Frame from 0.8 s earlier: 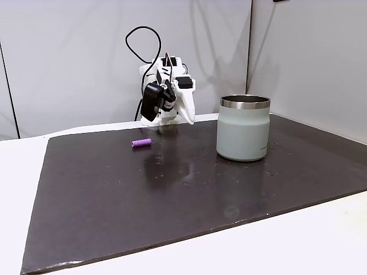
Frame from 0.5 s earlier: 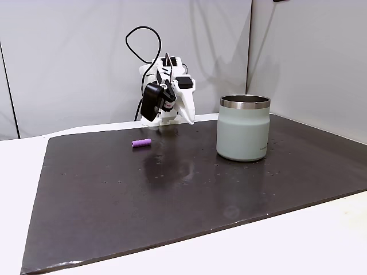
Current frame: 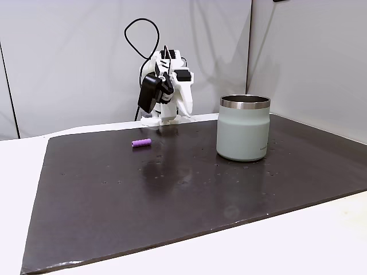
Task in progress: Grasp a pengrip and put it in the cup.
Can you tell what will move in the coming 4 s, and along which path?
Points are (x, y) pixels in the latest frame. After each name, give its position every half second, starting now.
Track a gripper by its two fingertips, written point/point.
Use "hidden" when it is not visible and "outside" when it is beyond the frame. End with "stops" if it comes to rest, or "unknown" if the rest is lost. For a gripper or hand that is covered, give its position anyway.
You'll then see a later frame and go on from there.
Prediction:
purple pen grip: (142, 143) (142, 143) (142, 143) (142, 143) (142, 143) (147, 131) (188, 85) (231, 75) (237, 81)
white robot gripper: (190, 116)/(188, 116) (162, 103)/(162, 104) (144, 107)/(147, 109) (139, 133)/(142, 127) (139, 151)/(140, 144) (143, 134)/(144, 131) (184, 87)/(183, 84) (228, 77)/(224, 74) (234, 82)/(229, 80)

